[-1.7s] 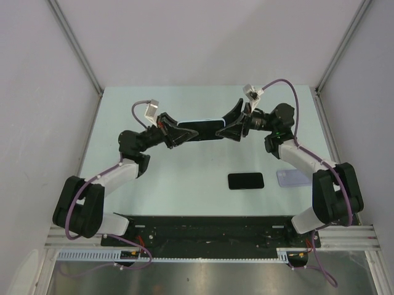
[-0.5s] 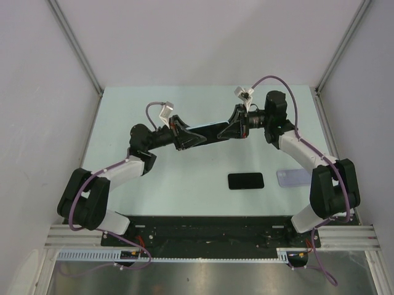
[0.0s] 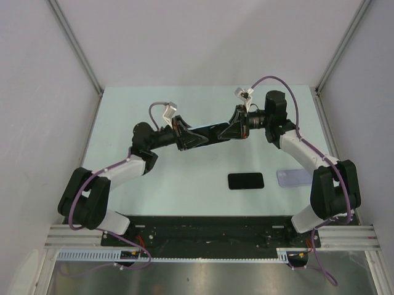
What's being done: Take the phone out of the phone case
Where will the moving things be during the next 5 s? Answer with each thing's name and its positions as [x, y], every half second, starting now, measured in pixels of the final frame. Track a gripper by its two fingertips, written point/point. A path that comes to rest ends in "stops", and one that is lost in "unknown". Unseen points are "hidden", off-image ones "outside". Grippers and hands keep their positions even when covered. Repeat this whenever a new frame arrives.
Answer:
robot's right gripper: [218, 135]/[218, 134] [219, 134]/[219, 133] [219, 134]/[219, 133] [222, 128]/[222, 123] [229, 114]/[230, 111] [226, 116]/[227, 113] [222, 118]/[222, 116] stops

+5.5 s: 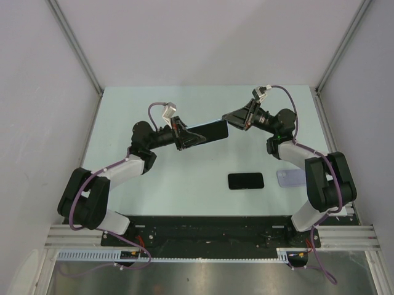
phone in light blue case: [206, 133] [208, 136] [211, 141] [213, 145] [213, 144] [209, 140] [204, 134] [201, 132] [200, 131] [201, 134] [204, 139]
robot's left gripper: [206, 137]/[206, 138] [206, 138]/[207, 139] [212, 148]/[212, 150] [211, 147]/[211, 149] [211, 146]/[211, 148] [207, 143]/[207, 144] [203, 138]/[203, 140] [199, 133]/[200, 134] [198, 133]/[198, 135] [198, 135]/[198, 137] [203, 143]/[203, 144]
robot's right gripper: [223, 116]/[222, 117] [223, 116]/[222, 117] [231, 109]/[231, 111] [235, 109]/[236, 109] [233, 113]/[234, 111] [232, 116]/[233, 113] [232, 120]/[234, 115] [233, 133]/[234, 127] [227, 148]/[228, 140] [226, 152]/[226, 145] [224, 153]/[224, 147]

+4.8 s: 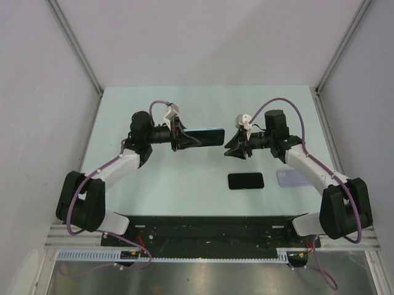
phone in light blue case: [203, 138] [205, 141] [206, 143] [207, 144] [207, 145] [208, 146] [209, 146] [209, 147] stops
robot's left gripper: [201, 140]/[201, 142] [203, 144]/[203, 146] [204, 145]/[204, 147] [204, 146]/[204, 148] [205, 147]/[205, 149] [205, 149]/[205, 151] [206, 150]/[206, 152] stops
robot's right gripper: [224, 153]/[225, 147] [225, 153]/[225, 147] [223, 155]/[223, 151] [223, 155]/[223, 152] [223, 156]/[223, 153] [224, 156]/[224, 154] [224, 157]/[224, 155] [225, 154]/[225, 152] [225, 153]/[225, 149] [229, 154]/[230, 144] [236, 147]/[237, 137]

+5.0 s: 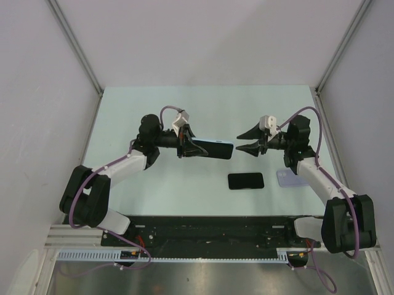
phone in light blue case: [212, 148] [209, 143] stops
robot's right gripper: [236, 147]/[237, 137] [234, 143]/[235, 135] [231, 141]/[232, 134] [231, 141]/[232, 135] [231, 142]/[231, 135] [229, 142]/[230, 136] [230, 143]/[231, 136] [230, 143]/[231, 136] [230, 143]/[231, 136] [228, 138]/[230, 133] [227, 141]/[229, 135]

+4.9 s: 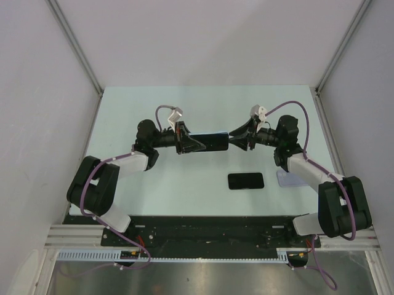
phone in light blue case: [207, 142] [209, 146] [207, 149] [207, 151] [206, 152] stops
robot's left gripper: [206, 145]/[206, 146] [207, 149]/[206, 151] [206, 151]/[206, 153] [205, 154]/[205, 155] [205, 155]/[204, 156] [204, 155]/[204, 156] [203, 156]/[203, 157] [204, 155]/[203, 156] [204, 154]/[203, 155] [204, 152]/[204, 153] [204, 148]/[204, 149]
robot's right gripper: [227, 139]/[229, 134] [226, 146]/[227, 140] [224, 149]/[224, 142] [222, 152]/[221, 145] [218, 153]/[217, 146] [216, 154]/[216, 147] [214, 154]/[214, 148] [213, 153]/[212, 150] [211, 152]/[211, 152] stops

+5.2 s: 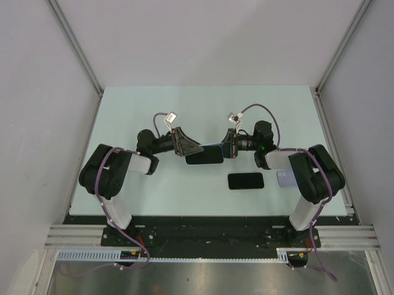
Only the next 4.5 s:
robot's left gripper: [202, 145]/[203, 148] [200, 142]/[202, 146] [193, 124]/[199, 138] [185, 121]/[197, 136] [196, 128]/[207, 147] [203, 137]/[210, 158] [208, 144]/[214, 165] [209, 147]/[215, 167] stops

